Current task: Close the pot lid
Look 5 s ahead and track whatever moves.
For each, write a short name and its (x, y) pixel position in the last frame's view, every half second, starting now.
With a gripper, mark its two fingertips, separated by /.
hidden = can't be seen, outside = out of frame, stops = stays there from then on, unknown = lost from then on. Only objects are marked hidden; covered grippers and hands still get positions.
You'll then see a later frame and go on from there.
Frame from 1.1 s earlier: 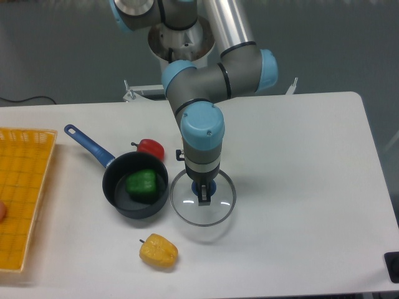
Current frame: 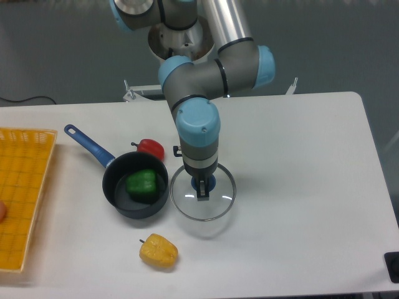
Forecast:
glass pot lid with blue knob: (203, 192) (186, 186) (169, 181) (151, 176) (143, 174) (141, 174) (139, 175) (137, 176) (136, 178) stops
gripper: (201, 191)/(200, 174) (190, 187)/(189, 169) (167, 182)/(166, 164) (147, 177)/(146, 159) (137, 175)/(137, 158) (137, 175)/(137, 157) (135, 176)/(134, 159) (132, 177)/(131, 160) (131, 180)/(130, 163) stops

